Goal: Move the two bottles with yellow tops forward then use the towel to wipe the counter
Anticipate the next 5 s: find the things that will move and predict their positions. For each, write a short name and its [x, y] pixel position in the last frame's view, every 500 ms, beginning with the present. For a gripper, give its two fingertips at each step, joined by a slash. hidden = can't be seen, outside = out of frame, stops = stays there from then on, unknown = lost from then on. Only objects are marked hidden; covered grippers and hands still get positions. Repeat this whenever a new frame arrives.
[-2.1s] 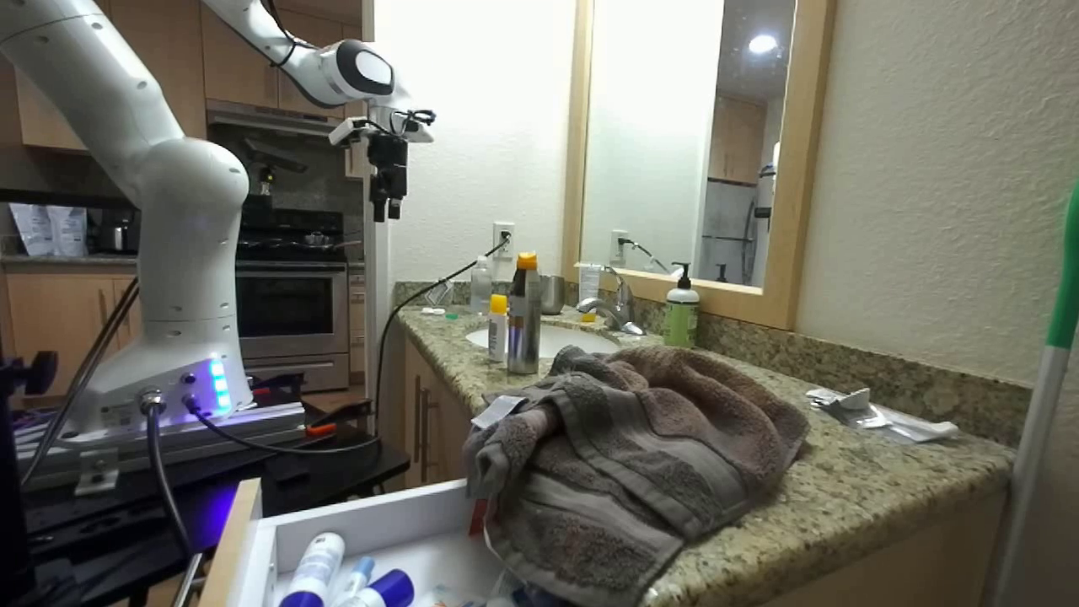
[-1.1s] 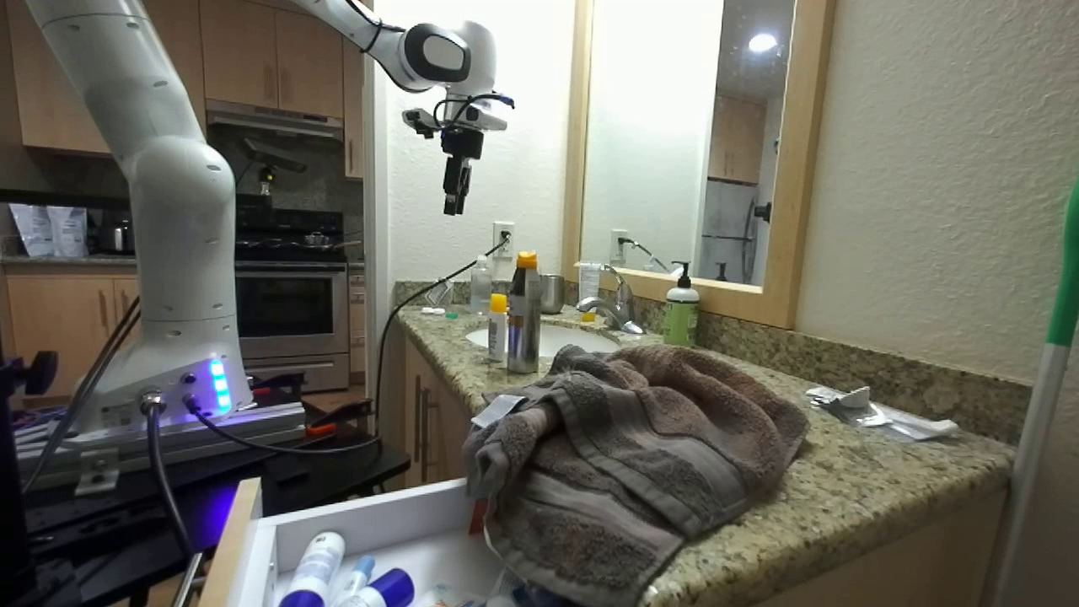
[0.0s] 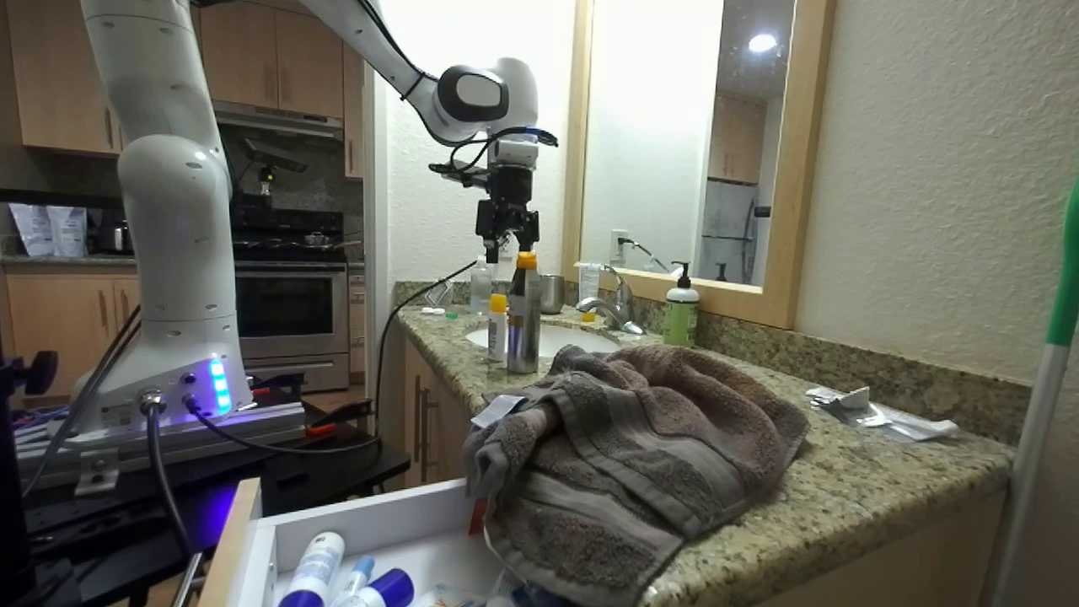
small white bottle with yellow cap: [497, 329] [497, 329] [497, 329] [497, 329] [497, 329] [496, 329] [510, 290] [532, 231] [564, 199] [574, 197] [609, 207]
gripper: [496, 264]/[524, 265] [491, 268]/[523, 272] [488, 280]/[519, 285] [485, 296]/[517, 301] [483, 302]/[515, 308] [490, 313]/[509, 316] [497, 314]/[506, 315] [526, 238]/[533, 237] [565, 180]/[572, 180] [573, 186]/[579, 185] [614, 195]/[622, 193]

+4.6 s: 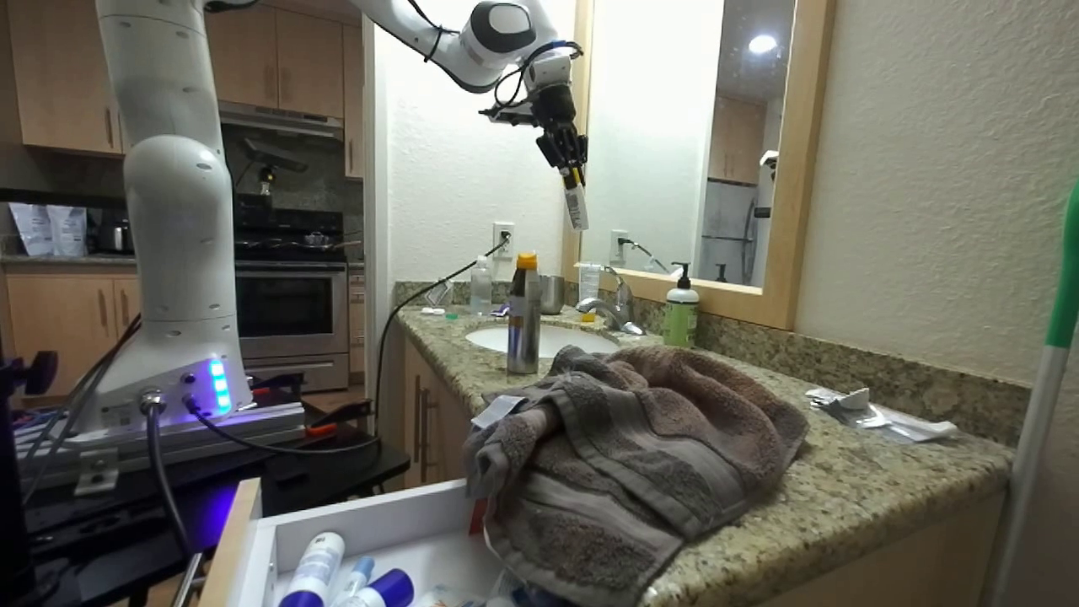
small white bottle with yellow cap: [575, 197] [618, 210] [641, 237] [640, 257] [648, 301] [659, 322] stops
gripper: [574, 188]/[581, 187] [621, 198]/[630, 196] [639, 230]/[649, 229] [635, 246]/[645, 245] [650, 290]/[660, 289] [658, 316]/[668, 315] [652, 318]/[667, 318] [649, 290]/[685, 289] [638, 228]/[680, 231] [620, 197]/[663, 204] [608, 211]/[644, 223]

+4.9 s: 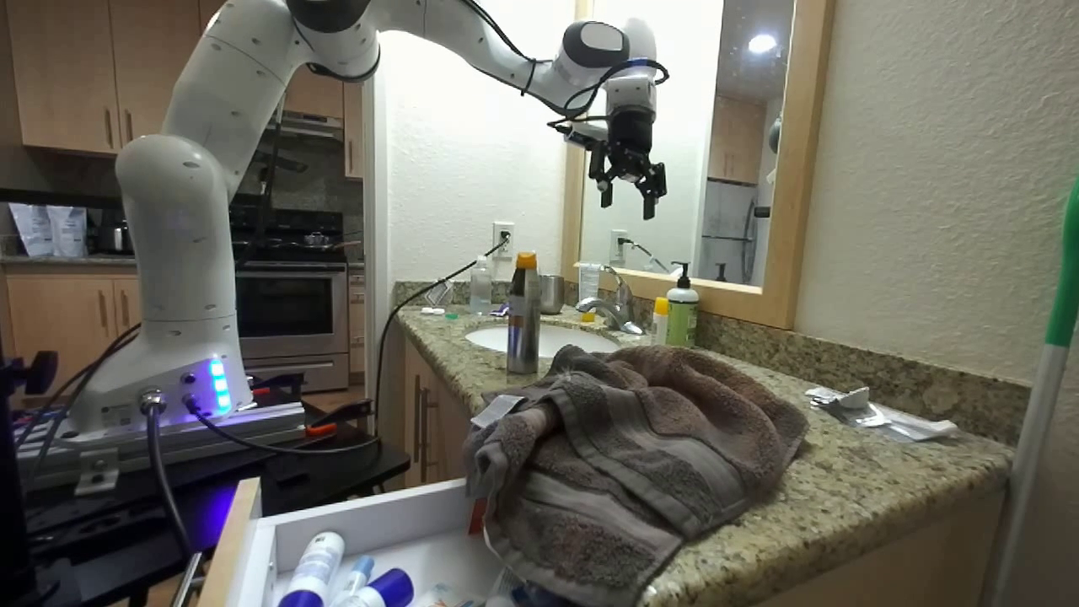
gripper: [610, 207]/[648, 219] [598, 214]/[623, 235] [607, 209]/[629, 229] [611, 230]/[617, 246] [599, 245]/[593, 263] [595, 247]/[586, 262] [566, 291]/[546, 297] [561, 302]/[539, 309] [575, 287]/[552, 294] [581, 273]/[555, 284] [600, 254]/[567, 265]

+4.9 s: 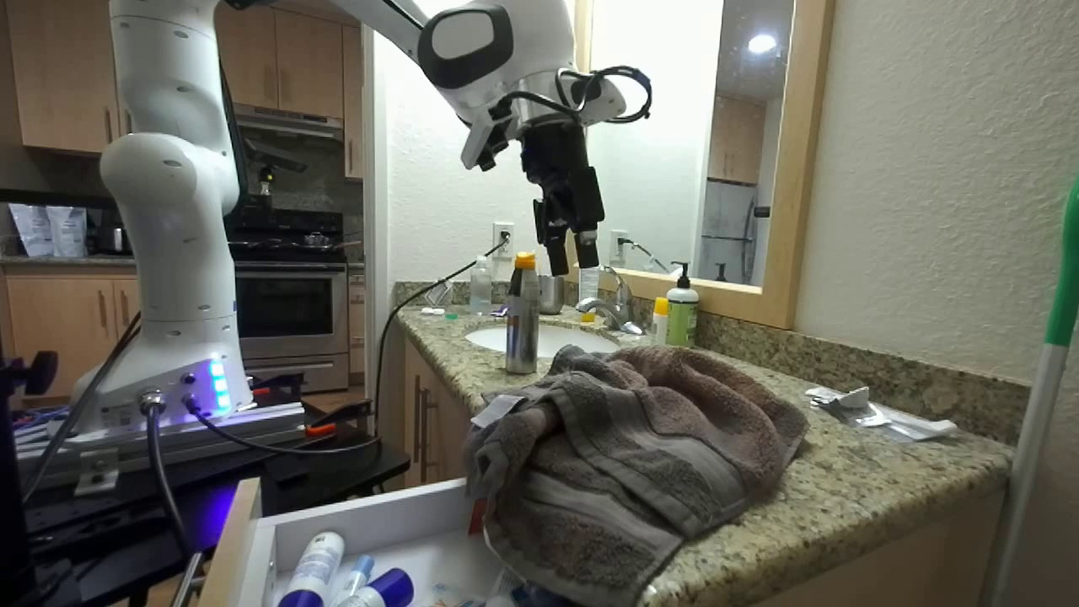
tall silver spray bottle with yellow top: [523, 315] [523, 315] [523, 315] [523, 315] [523, 315] [523, 315] [523, 315] [523, 315] [523, 315] [521, 315] [530, 293]
gripper: [592, 266]/[563, 275] [619, 240]/[589, 255] [622, 234]/[589, 254] [599, 197]/[562, 222] [542, 183]/[499, 197] [514, 223]/[469, 230] [526, 225]/[483, 232] [542, 255]/[501, 257] [537, 275]/[497, 275] [533, 283]/[501, 283] [531, 283]/[510, 283]

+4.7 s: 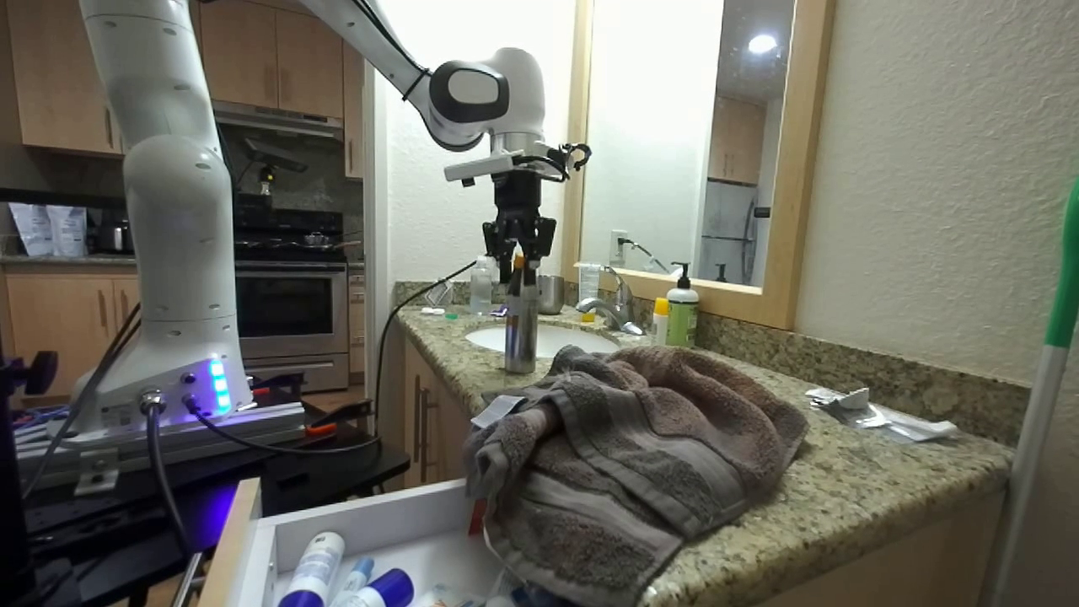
tall silver spray bottle with yellow top: [521, 315] [534, 282] [547, 248] [558, 222] [576, 225] [607, 244] [625, 272] [635, 281] [632, 303] stops
gripper: [531, 284]/[507, 284] [532, 282]/[511, 282] [560, 217]/[538, 220] [568, 187]/[546, 192] [583, 198]/[563, 201] [620, 210]/[602, 213] [631, 251]/[614, 251] [641, 256]/[624, 256] [639, 277]/[622, 277] stops

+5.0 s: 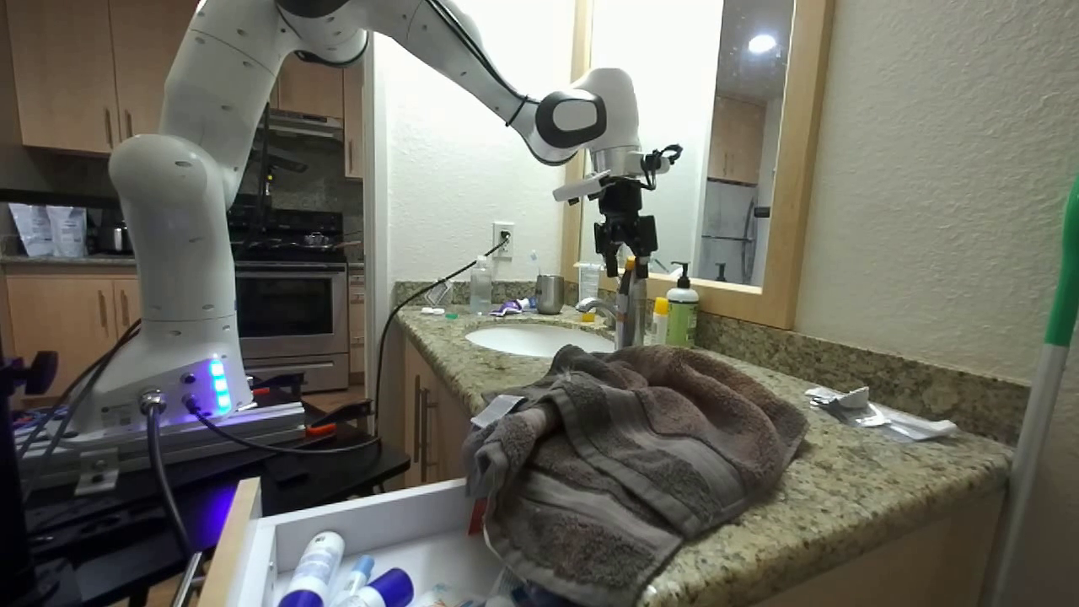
gripper: [642, 279]/[614, 278] [634, 236]/[602, 241] [622, 229]/[590, 238] [632, 299]/[604, 291] [633, 308]/[607, 299] [648, 329]/[629, 321] [634, 360]/[633, 348] [641, 344]/[655, 328] [647, 340]/[666, 328] [649, 349]/[668, 336] [647, 365]/[666, 356]

